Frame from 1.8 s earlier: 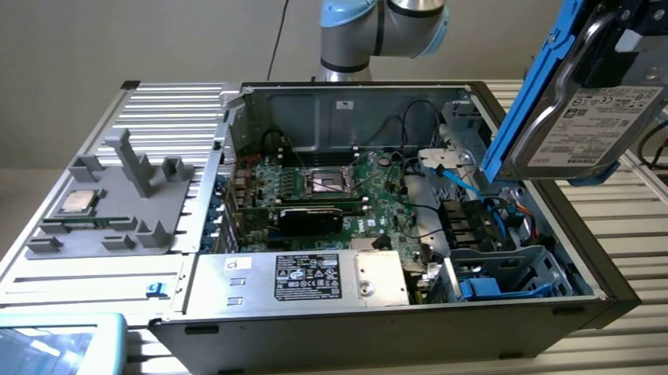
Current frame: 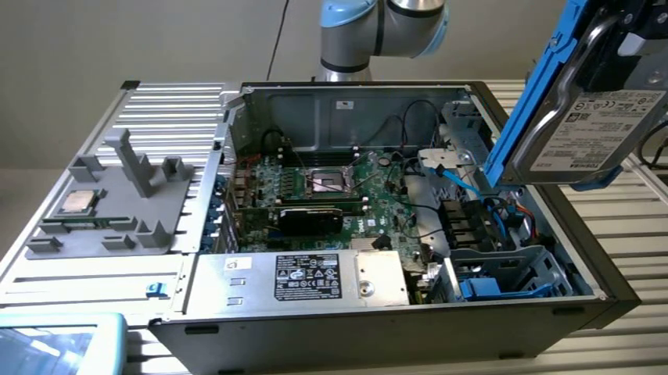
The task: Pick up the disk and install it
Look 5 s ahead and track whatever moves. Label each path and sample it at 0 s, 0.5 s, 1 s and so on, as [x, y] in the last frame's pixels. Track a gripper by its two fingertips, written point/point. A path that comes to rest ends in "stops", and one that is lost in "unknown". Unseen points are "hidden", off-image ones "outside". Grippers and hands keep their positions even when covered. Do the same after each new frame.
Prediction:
hard disk in blue caddy: [595, 97] [592, 104] [588, 112] [584, 122] [580, 130] [576, 138] [571, 147] [566, 158] [562, 169] [557, 177] [553, 184]
gripper: [572, 64]/[596, 84] [570, 72]/[594, 92] [564, 84]/[587, 105] [560, 93]/[583, 114] [557, 101]/[578, 123] [554, 110]/[573, 132] [551, 120]/[569, 143] [548, 131]/[566, 155] [546, 143]/[562, 167] [541, 153]/[557, 177] [537, 161]/[551, 186]

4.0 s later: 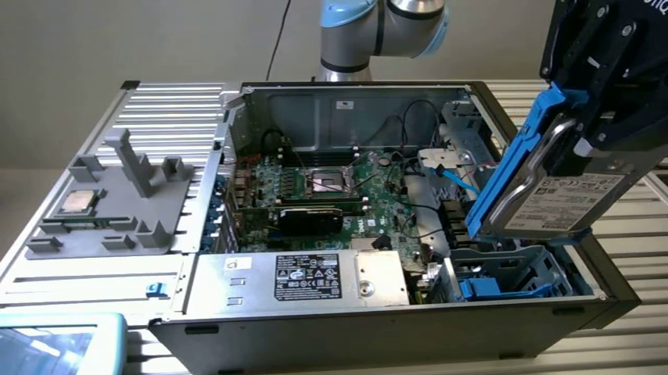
hard disk in blue caddy: [562, 169] [557, 177] [553, 184] [549, 192] [544, 198] stops
gripper: [546, 143]/[562, 167] [541, 153]/[557, 177] [537, 161]/[551, 186] [532, 169]/[545, 194] [528, 176]/[540, 201] [526, 178]/[538, 203] stops

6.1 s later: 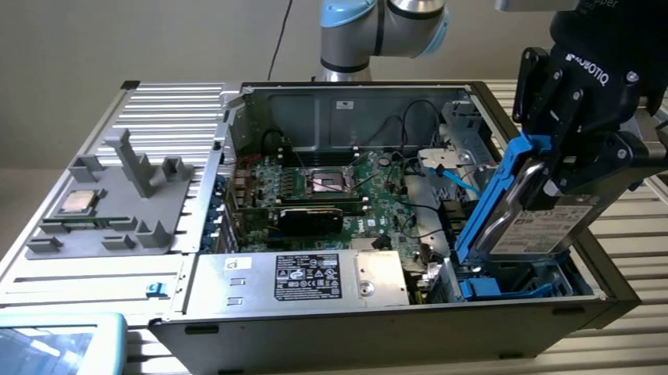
hard disk in blue caddy: [541, 201] [540, 202] [538, 203] [537, 205] [535, 208] [534, 210] [532, 212] [531, 214] stops
gripper: [522, 179]/[536, 203] [521, 179]/[535, 203] [520, 181]/[534, 204] [518, 183]/[533, 207] [517, 186]/[531, 209] [516, 188]/[529, 212] [514, 191]/[528, 215] [515, 192]/[528, 216] stops

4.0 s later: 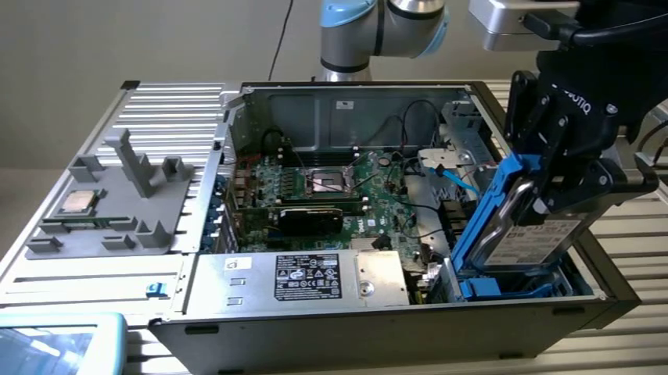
hard disk in blue caddy: [530, 216] [529, 217] [529, 218] [528, 220] [527, 221] [525, 224] [524, 227] [523, 228] [518, 236] [509, 254] [500, 272]
gripper: [514, 194]/[528, 218] [513, 196]/[527, 219] [513, 197]/[526, 221] [512, 198]/[525, 222] [511, 201]/[524, 224] [510, 203]/[523, 227] [508, 206]/[521, 229] stops

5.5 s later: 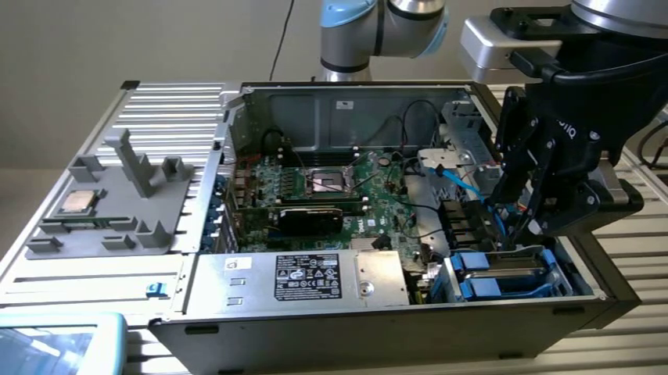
gripper: [505, 201]/[524, 237] [505, 201]/[524, 237] [505, 201]/[524, 237] [505, 201]/[524, 237] [507, 200]/[527, 236] [520, 197]/[540, 232] [531, 195]/[552, 229] stops

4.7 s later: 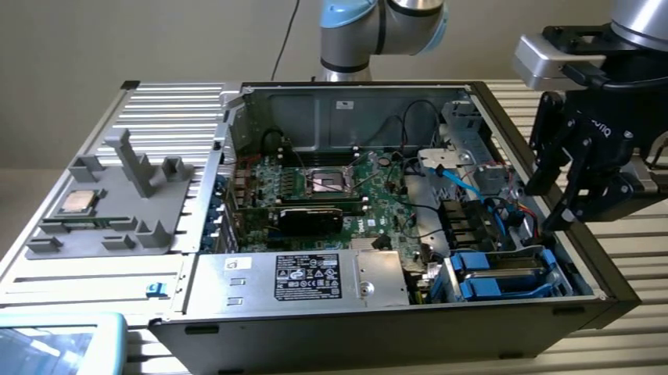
gripper: [536, 193]/[556, 224] [533, 197]/[550, 227] [529, 194]/[546, 224] [525, 191]/[541, 220] [524, 193]/[538, 222] [517, 195]/[529, 224] [514, 196]/[525, 225] [513, 197]/[522, 226] [512, 195]/[521, 224] stops

